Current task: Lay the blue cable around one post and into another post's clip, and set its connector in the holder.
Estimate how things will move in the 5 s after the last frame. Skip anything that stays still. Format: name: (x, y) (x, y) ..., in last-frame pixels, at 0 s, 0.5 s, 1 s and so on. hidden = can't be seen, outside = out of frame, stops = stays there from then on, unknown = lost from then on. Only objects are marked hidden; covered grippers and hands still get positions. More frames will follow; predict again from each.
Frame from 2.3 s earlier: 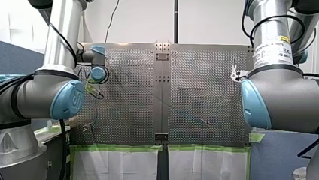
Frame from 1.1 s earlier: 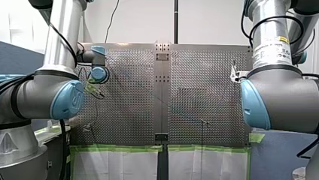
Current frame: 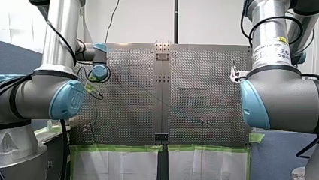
robot's left gripper: (101, 76) (99, 75) (97, 74) (97, 63) (95, 41) (101, 34) (100, 25) (100, 40) (99, 44) (96, 45) (92, 42)

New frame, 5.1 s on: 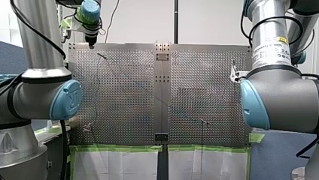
robot's left gripper: (91, 42) (90, 43) (90, 43) (90, 43) (90, 43) (95, 48) (113, 68) (117, 89) (120, 112) (120, 134) (123, 132)

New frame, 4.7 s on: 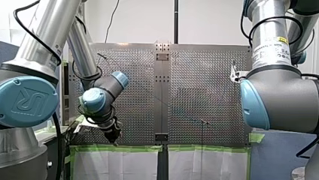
robot's left gripper: (117, 138) (129, 128) (139, 127) (137, 124) (136, 118) (138, 112) (140, 107) (139, 109) stops

